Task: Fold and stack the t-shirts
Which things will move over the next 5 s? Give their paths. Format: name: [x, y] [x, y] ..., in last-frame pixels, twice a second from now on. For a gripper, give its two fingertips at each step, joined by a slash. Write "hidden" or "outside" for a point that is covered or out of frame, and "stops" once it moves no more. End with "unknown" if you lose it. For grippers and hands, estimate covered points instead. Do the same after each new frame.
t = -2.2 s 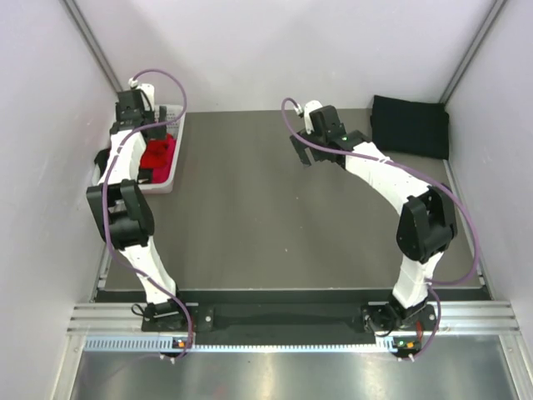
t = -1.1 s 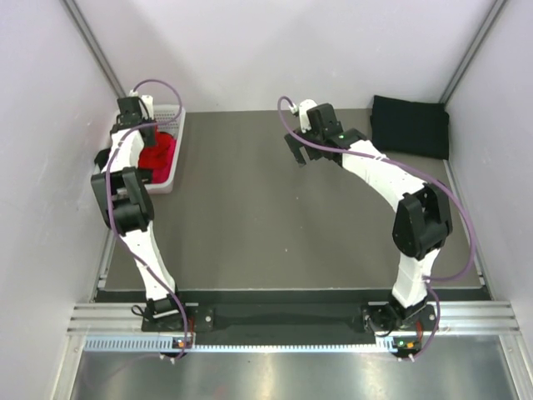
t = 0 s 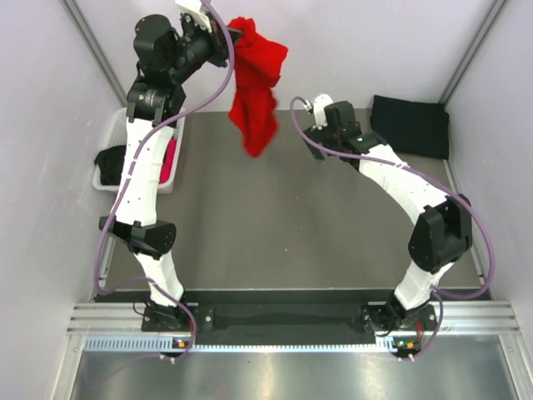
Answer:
red t-shirt: [256, 82] [265, 149] [266, 177] [266, 177] [280, 162] [295, 179] [303, 191] stops
robot's left gripper: [238, 31]/[238, 31] [231, 113]/[242, 116] [204, 145]/[216, 147] [203, 143]/[216, 145] [191, 142]/[203, 143] [221, 157]/[228, 160] [251, 218]/[254, 222] [247, 227]/[250, 230] [246, 220]/[251, 225] [247, 214]/[253, 219] [248, 215]/[252, 220]
robot's right gripper: [320, 149]/[344, 134] [340, 167]/[361, 150] [297, 213]/[299, 194] [294, 195]/[294, 195] [290, 106]/[290, 106] [327, 120]/[327, 120] [343, 129]/[343, 129] stops

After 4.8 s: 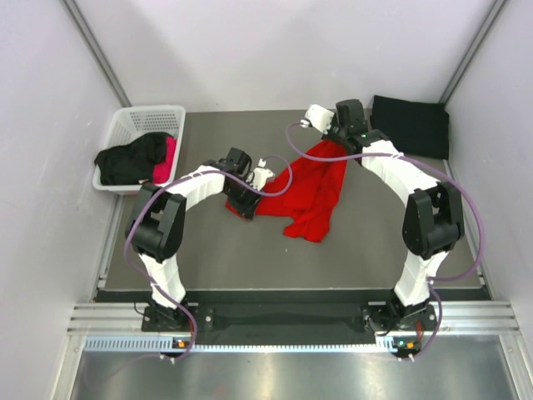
red t-shirt: [303, 191] [303, 191] [303, 194] [302, 197] [301, 197] [301, 198] [301, 198] [301, 198] [301, 198] [300, 190] [294, 153]
robot's left gripper: [247, 214]/[252, 219] [251, 217]/[251, 217] [220, 181]/[220, 181] [222, 178]/[222, 178] [220, 184]/[220, 184] [211, 195]/[211, 195] [207, 195]/[207, 195] [206, 195]/[206, 195] [207, 195]/[207, 195] [210, 176]/[210, 176] [204, 95]/[204, 95]
robot's right gripper: [345, 130]/[345, 130] [345, 131]/[345, 131] [365, 163]/[365, 163] [369, 166]/[377, 159] [294, 168]/[292, 157] [293, 191]/[288, 182] [293, 198]/[288, 191] [293, 201]/[289, 196] [291, 201]/[291, 200] [294, 184]/[294, 184] [373, 70]/[373, 70]

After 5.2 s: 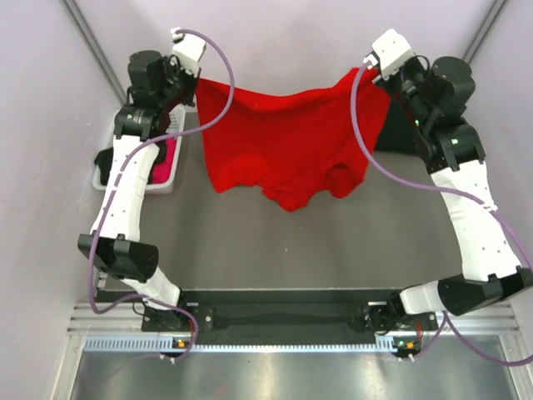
red t-shirt: [291, 138] [318, 137] [313, 171] [298, 214] [292, 219] [291, 198] [290, 192] stops
robot's left gripper: [197, 80]/[197, 80] [173, 66]/[173, 66] [134, 56]/[134, 56] [177, 119]/[177, 119] [206, 157]/[206, 157] [206, 132]/[206, 132] [205, 114]/[205, 114] [210, 115]/[210, 115] [207, 140]/[207, 140] [203, 133]/[203, 133] [196, 129]/[196, 129]
robot's right gripper: [390, 58]/[390, 58] [461, 56]/[461, 56] outside [416, 89]/[416, 89] [364, 116]/[364, 116] [353, 95]/[353, 95] [343, 93]/[343, 93] [343, 112]/[343, 112] [343, 121]/[343, 121] [359, 121]/[359, 121] [367, 124]/[367, 124]

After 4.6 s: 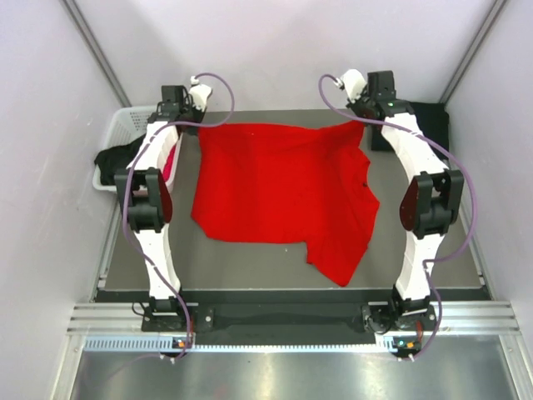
red t-shirt: [289, 188] [289, 192] [290, 178] [313, 162] [330, 153] [299, 202] [285, 214] [286, 195] stops
robot's left gripper: [198, 128]/[198, 128] [197, 133]/[197, 133] [196, 107]/[196, 107] [166, 68]/[166, 68] [123, 70]/[123, 70] [170, 115]/[170, 115] [197, 157]/[197, 157] [196, 135]/[196, 135] [204, 124]/[204, 124] [212, 126]/[212, 126] [211, 120]/[211, 120]
robot's right gripper: [365, 115]/[365, 115] [365, 133]/[365, 133] [376, 88]/[376, 88] [445, 69]/[445, 69] outside [428, 86]/[428, 86] [374, 138]/[374, 138] [362, 105]/[362, 105] [353, 112]/[353, 112] [353, 117]/[353, 117] [357, 129]/[357, 129]

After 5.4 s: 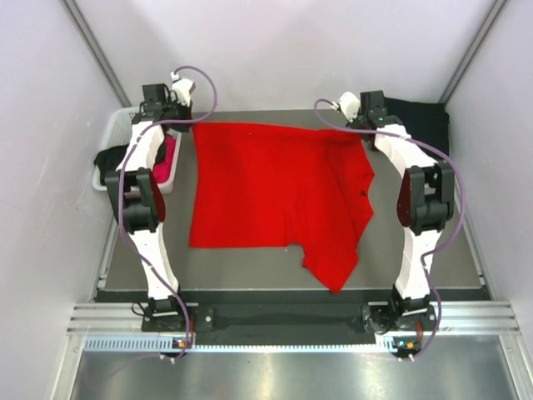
red t-shirt: [285, 191] [286, 197] [287, 204] [288, 209] stops
robot's left gripper: [194, 124]/[194, 124] [196, 134]/[196, 134] [195, 145]/[195, 145] [194, 164]/[194, 164] [188, 148]/[195, 151] [213, 159]/[213, 159] [213, 165]/[213, 165] stops
robot's right gripper: [369, 131]/[369, 131] [372, 138]/[372, 138] [375, 163]/[375, 163] [366, 179]/[366, 179] [359, 174]/[365, 168] [332, 172]/[336, 167] [330, 173]/[335, 168] [330, 175]/[330, 175] [319, 176]/[319, 176] [327, 190]/[328, 187] [349, 151]/[354, 148]

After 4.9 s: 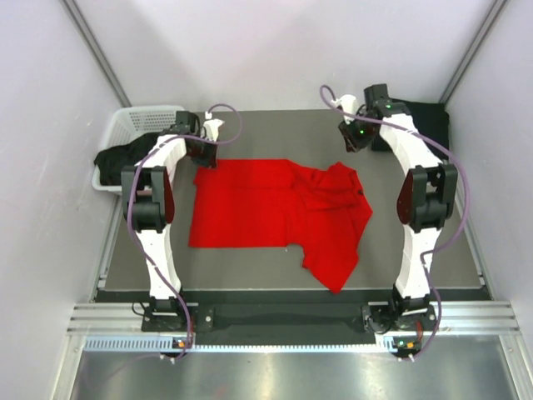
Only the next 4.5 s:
robot's right gripper: [347, 151]/[352, 147] [338, 166]/[343, 162] [335, 170]/[340, 167] [346, 159]/[346, 159] [357, 153]/[357, 153] [357, 154]/[362, 151] [364, 161]/[368, 159] [369, 155]/[373, 154] [369, 163]/[373, 162] [368, 172]/[369, 171]

